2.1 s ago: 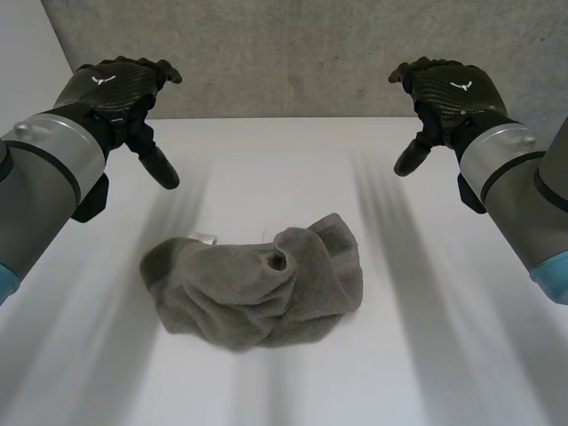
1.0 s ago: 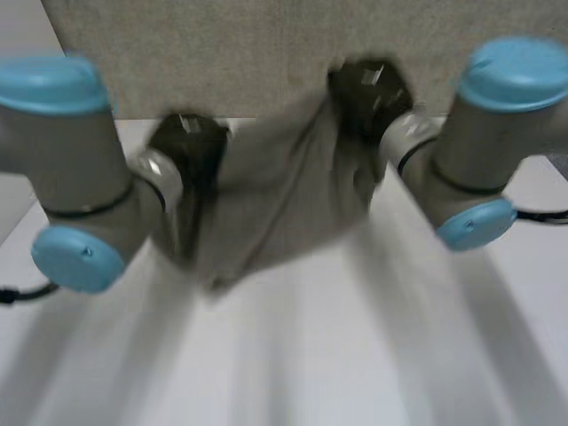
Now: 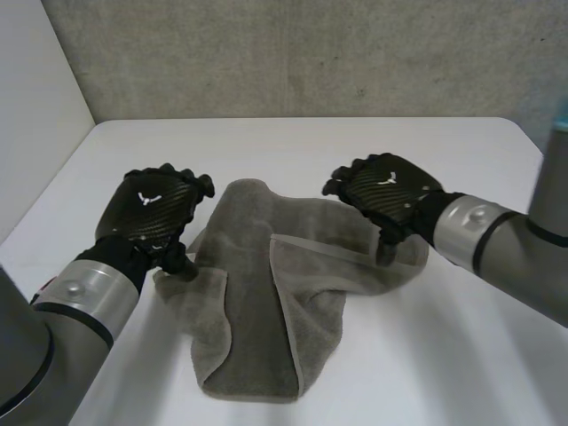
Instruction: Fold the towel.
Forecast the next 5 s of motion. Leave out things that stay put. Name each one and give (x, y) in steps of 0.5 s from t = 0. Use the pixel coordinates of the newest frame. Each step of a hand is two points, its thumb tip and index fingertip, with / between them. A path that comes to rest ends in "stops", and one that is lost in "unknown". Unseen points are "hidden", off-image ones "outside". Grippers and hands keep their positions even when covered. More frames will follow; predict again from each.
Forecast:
gray towel: (274, 280) (273, 281) (277, 267) (305, 210) (293, 249) (286, 263) (268, 231) (267, 156) (284, 67) (278, 212) (278, 212)
left hand: (190, 274)/(210, 193) (189, 323)/(232, 262) (188, 295)/(213, 263) (175, 203)/(191, 165) (178, 286)/(200, 229) (175, 322)/(200, 268) (148, 238)/(166, 195) outside outside (166, 268)/(180, 223) (163, 271)/(178, 225)
right hand: (383, 262)/(326, 192) (314, 271)/(254, 226) (318, 220)/(289, 197) (398, 147)/(383, 127) (429, 245)/(412, 228) (441, 285)/(424, 268) (476, 197)/(457, 182) outside outside (430, 264)/(414, 245) (420, 268)/(397, 226)

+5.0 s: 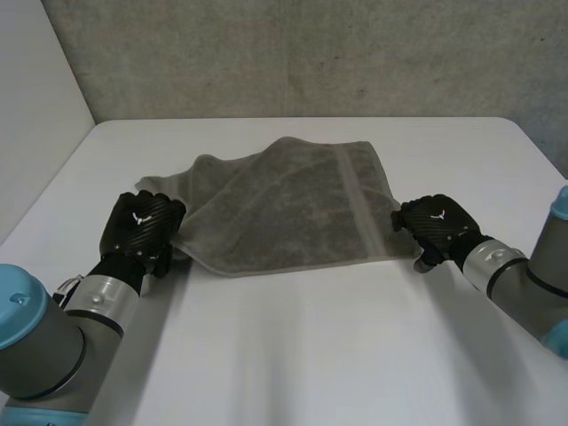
right hand: (420, 268)/(397, 226) (418, 263)/(394, 227) (415, 258)/(392, 228) (408, 249)/(390, 229) (408, 248)/(386, 225) (406, 248)/(383, 223) (408, 255)/(390, 221) (404, 267)/(383, 225) (402, 256)/(382, 221) (402, 257)/(387, 226) (402, 256)/(388, 225)

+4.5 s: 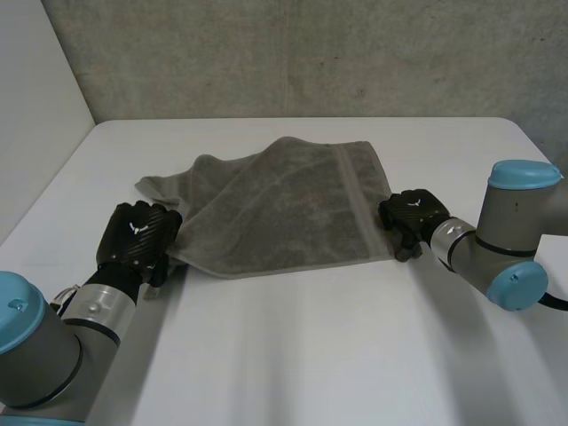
gray towel: (278, 212) (278, 212) (278, 212) (278, 212) (277, 210) (281, 215) (304, 233) (311, 236) (309, 230) stops
left hand: (159, 280)/(176, 233) (159, 280)/(176, 233) (159, 280)/(176, 233) (160, 280)/(177, 233) (160, 280)/(177, 233) (156, 275)/(171, 230) (158, 287)/(175, 240) (185, 256)/(202, 213) (211, 206)/(226, 165) (185, 207)/(201, 134) (155, 245)/(168, 164)
right hand: (402, 257)/(387, 226) (402, 256)/(388, 225) (401, 254)/(388, 225) (401, 253)/(389, 224) (400, 240)/(388, 220) (423, 239)/(407, 220) (497, 262)/(471, 242) (490, 236)/(469, 217) (445, 192)/(434, 167) (451, 203)/(437, 142) (465, 242)/(444, 183)

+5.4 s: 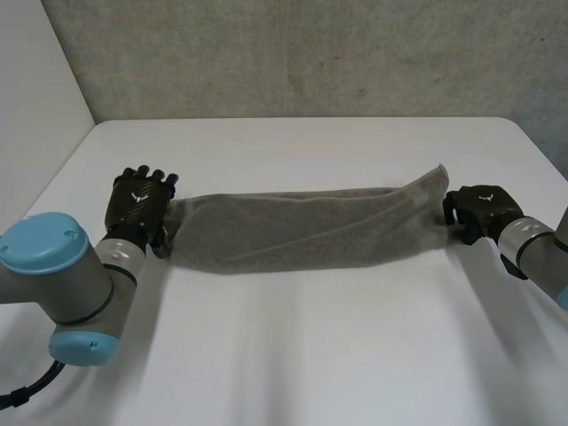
gray towel: (312, 228) (326, 235) (328, 236) (328, 236) (328, 236) (327, 234) (322, 232) (325, 235) (329, 239) (328, 231) (325, 243)
left hand: (163, 255)/(173, 179) (170, 246)/(177, 179) (182, 248)/(196, 202) (181, 250)/(196, 213) (180, 256)/(195, 226) (162, 245)/(173, 218) (144, 236)/(154, 209) (152, 248)/(165, 220) (167, 265)/(183, 235) (156, 239)/(168, 211) (160, 276)/(184, 198)
right hand: (466, 240)/(450, 221) (488, 263)/(472, 242) (490, 269)/(474, 247) (489, 272)/(472, 249) (487, 274)/(471, 252) (498, 268)/(482, 246) (503, 267)/(488, 246) (503, 269)/(488, 247) (502, 270)/(486, 248) (509, 265)/(493, 244) (511, 263)/(494, 241)

